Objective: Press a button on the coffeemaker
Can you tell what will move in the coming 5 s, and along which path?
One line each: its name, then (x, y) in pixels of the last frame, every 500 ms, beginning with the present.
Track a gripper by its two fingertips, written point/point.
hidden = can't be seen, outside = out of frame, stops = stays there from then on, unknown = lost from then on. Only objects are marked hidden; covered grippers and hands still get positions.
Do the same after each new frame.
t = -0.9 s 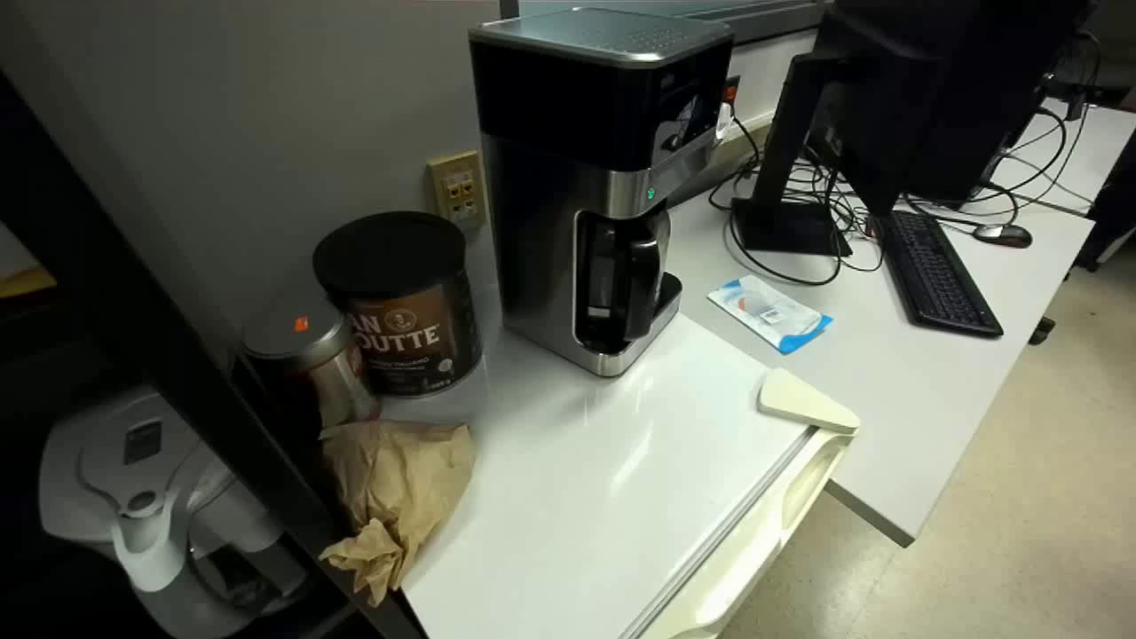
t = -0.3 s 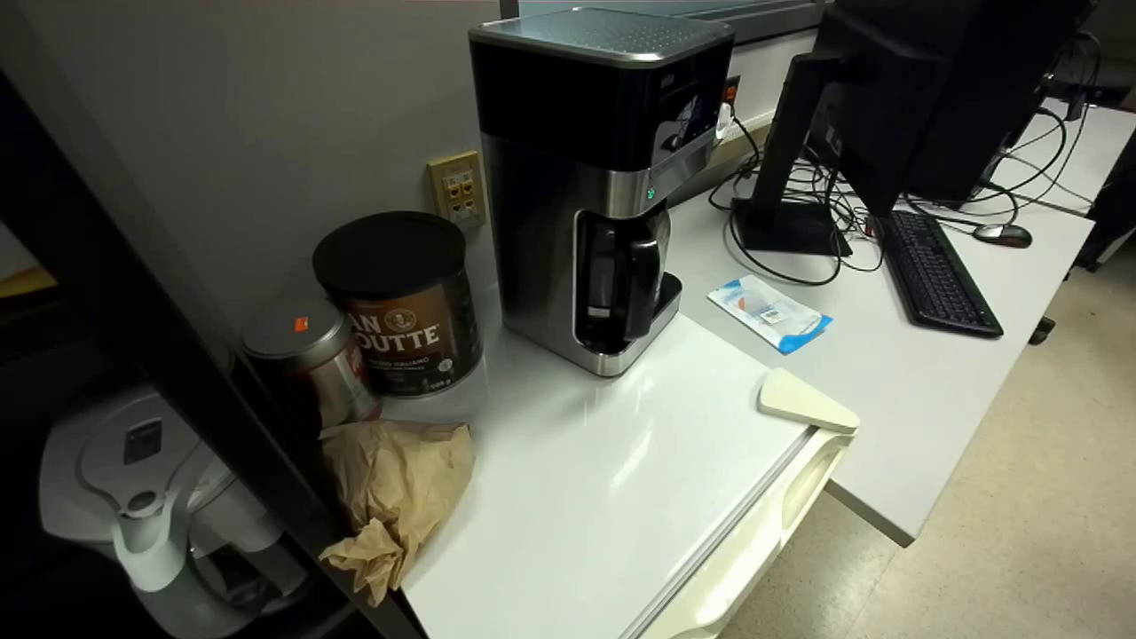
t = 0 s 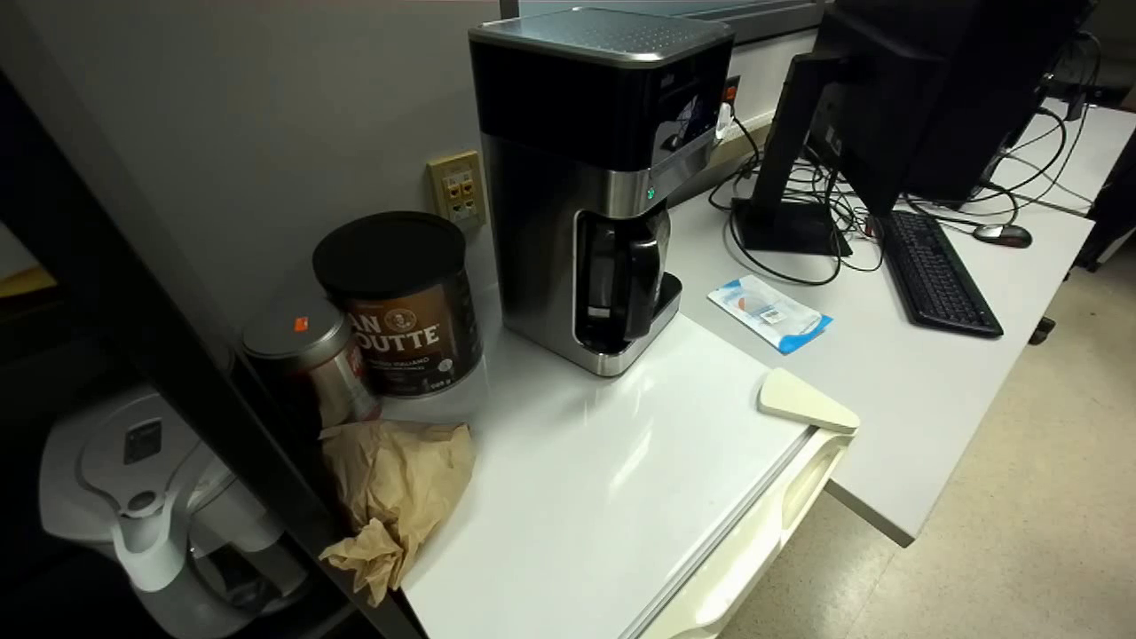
gripper: outside outside outside (1057, 74)/(1051, 116) (964, 128)/(962, 142) (916, 138)/(916, 139) (841, 155)/(841, 156) (777, 158)/(777, 159) (741, 152)/(740, 152) (720, 144)/(720, 145) (710, 144)/(710, 145)

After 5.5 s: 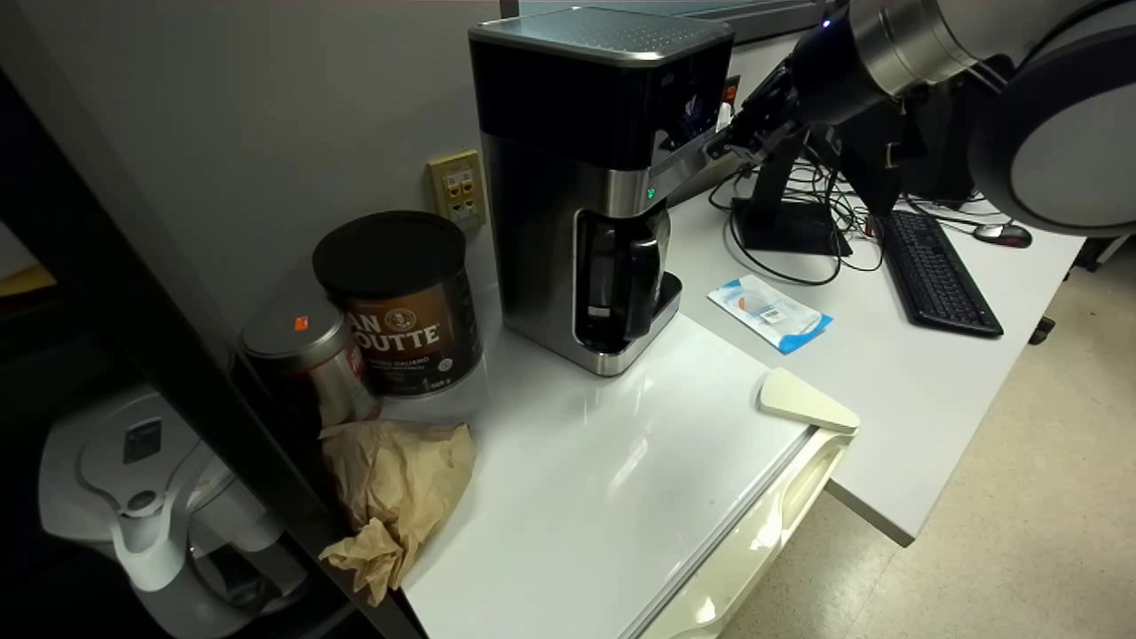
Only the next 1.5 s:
gripper: (707, 150)/(706, 151) (708, 151)/(708, 152) (760, 156)/(760, 157) (808, 153)/(808, 154)

